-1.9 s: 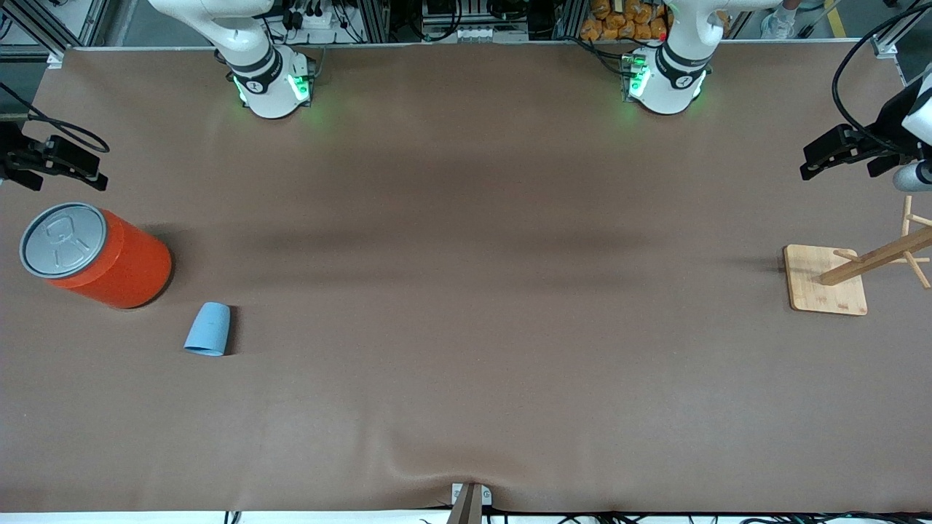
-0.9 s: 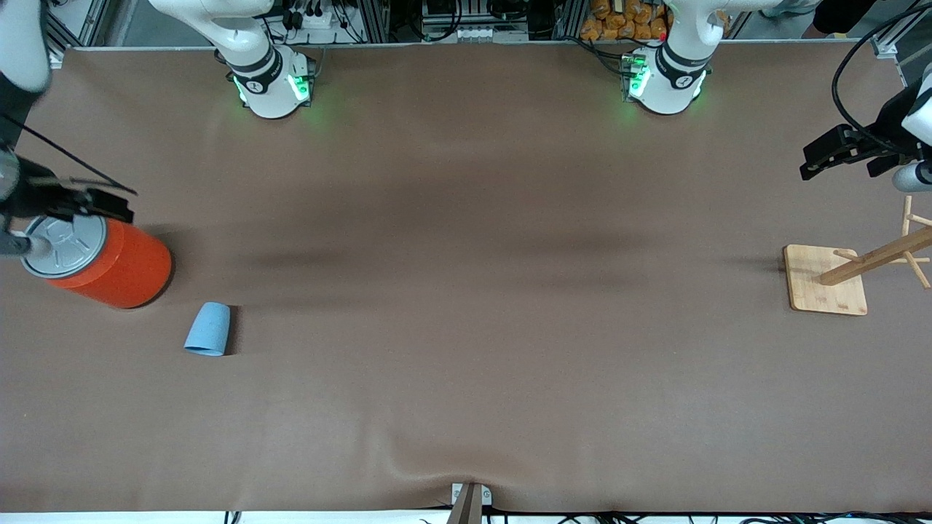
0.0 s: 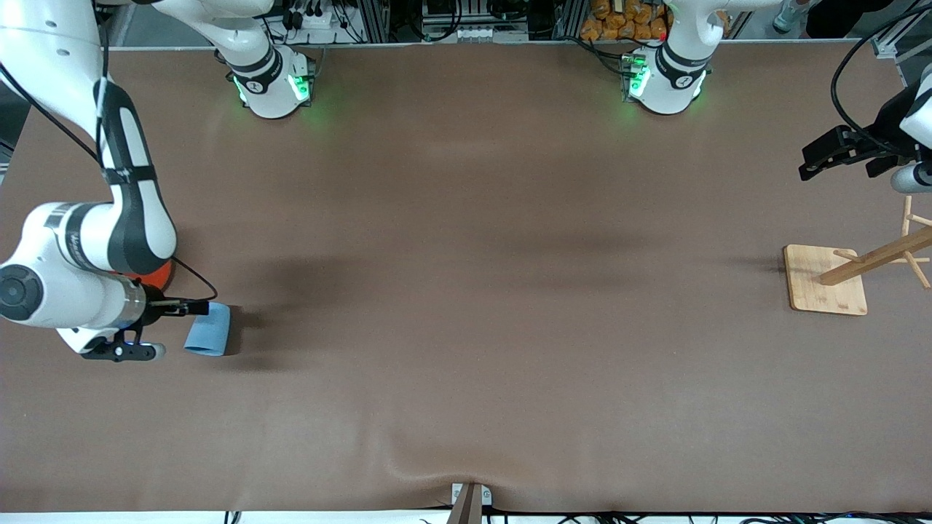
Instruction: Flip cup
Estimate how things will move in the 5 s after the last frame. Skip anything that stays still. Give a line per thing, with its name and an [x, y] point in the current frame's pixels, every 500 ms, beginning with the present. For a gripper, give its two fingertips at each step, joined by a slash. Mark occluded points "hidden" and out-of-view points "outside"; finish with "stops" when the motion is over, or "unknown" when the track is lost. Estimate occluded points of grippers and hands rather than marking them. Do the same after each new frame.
light blue cup: [208, 329] [208, 329] [205, 332] [202, 333] [202, 333] [201, 333] [208, 334] [231, 335] [253, 336] [306, 319] [386, 285]
robot's right gripper: [161, 308]/[204, 309] [185, 327]/[225, 327] [182, 339]/[221, 337] [185, 344]/[224, 341] [185, 346]/[224, 338] [186, 347]/[219, 337] [184, 352]/[215, 336] [179, 363]/[209, 339] [214, 363]/[240, 332] [306, 344]/[323, 308] [415, 304]/[420, 270]

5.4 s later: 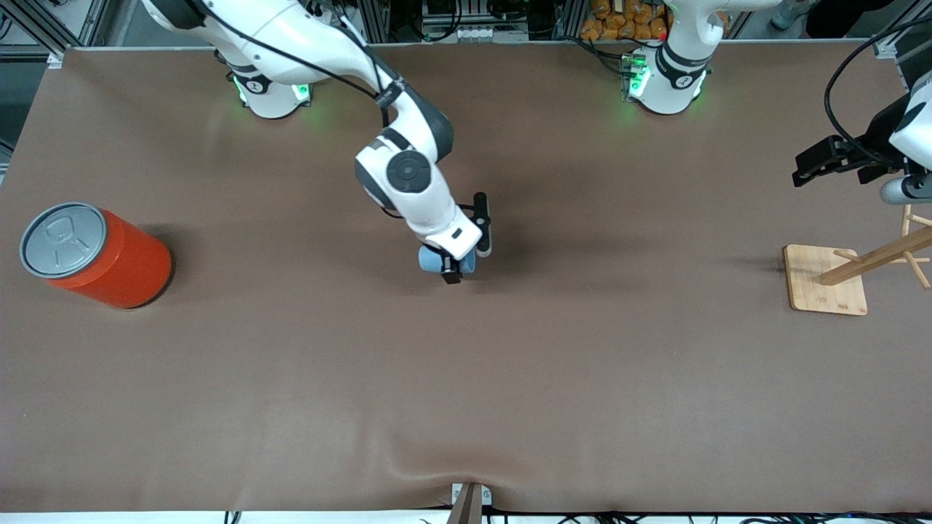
light blue cup: [446, 261] [451, 270] [453, 285] stops
robot's left gripper: [797, 182]/[857, 178] [790, 187]/[849, 183] [787, 188]/[845, 185] [785, 187]/[842, 185] [722, 193]/[764, 197] [663, 236]/[692, 237] [590, 268]/[614, 264] [535, 279]/[554, 277] [505, 284]/[520, 282] [478, 285]/[492, 281] [474, 290]/[487, 286]
robot's right gripper: [458, 276]/[456, 245] [457, 290]/[455, 258] [450, 302]/[448, 267] [444, 295]/[447, 257] [340, 316]/[361, 274] [211, 296]/[258, 262] [75, 227]/[138, 206] [47, 189]/[106, 185] [47, 180]/[107, 179] [44, 170]/[103, 172] [40, 168]/[99, 171]

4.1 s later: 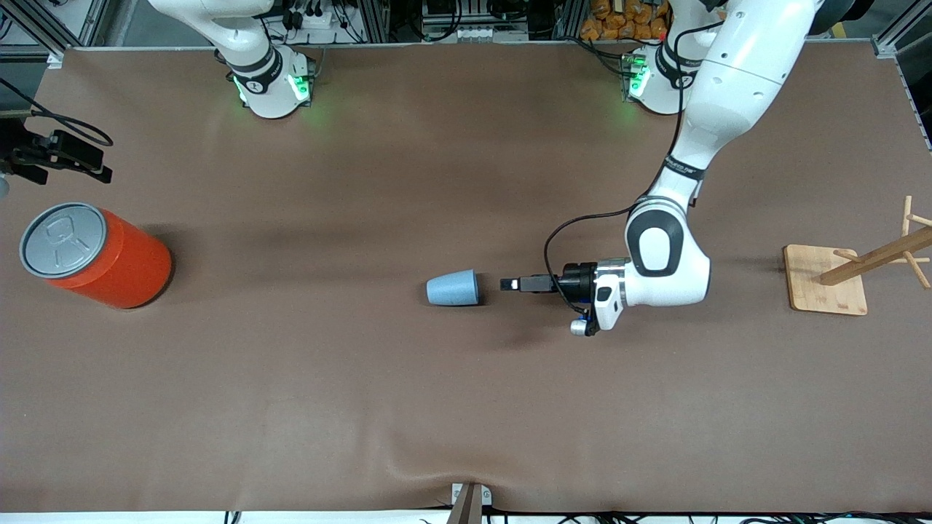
light blue cup: [453, 288] [453, 288] [453, 288] [453, 288] [453, 288] [453, 288] [458, 291] [463, 293] [467, 295] [565, 288] [664, 281]
robot's left gripper: [502, 285]/[516, 283] [476, 285]/[491, 282] [472, 291]/[485, 287] [465, 295]/[478, 290] [461, 296]/[474, 291] [448, 293]/[460, 290] [452, 294]/[454, 294] [453, 301]/[454, 301] [467, 302]/[468, 301] [552, 293]/[554, 293] [651, 280]/[654, 280]

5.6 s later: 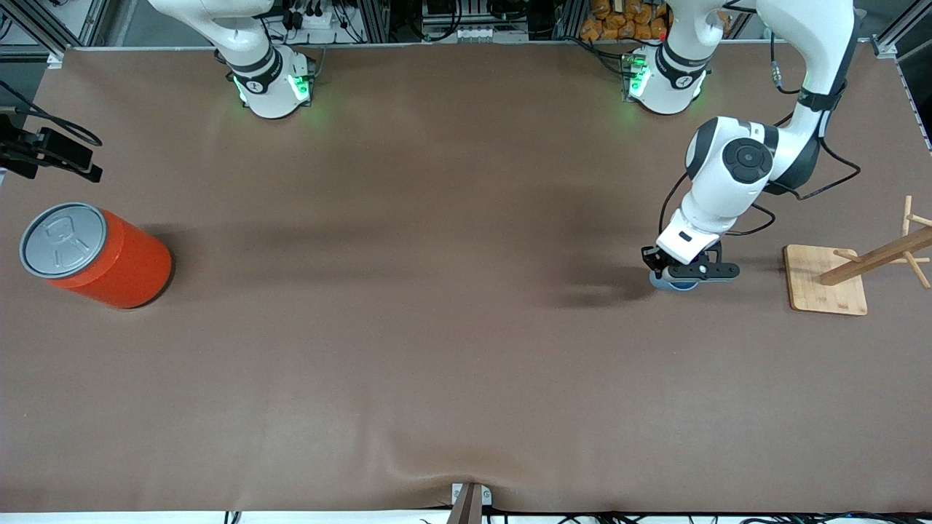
robot's left gripper: [658, 275]/[661, 275] [661, 273]/[664, 273] [653, 275]/[676, 274] [649, 279]/[690, 275] [666, 282]/[713, 277] [692, 286]/[743, 279] [723, 285]/[777, 279] [786, 246]/[846, 241] [841, 194]/[908, 189] [813, 175]/[876, 170] [811, 174]/[875, 172]

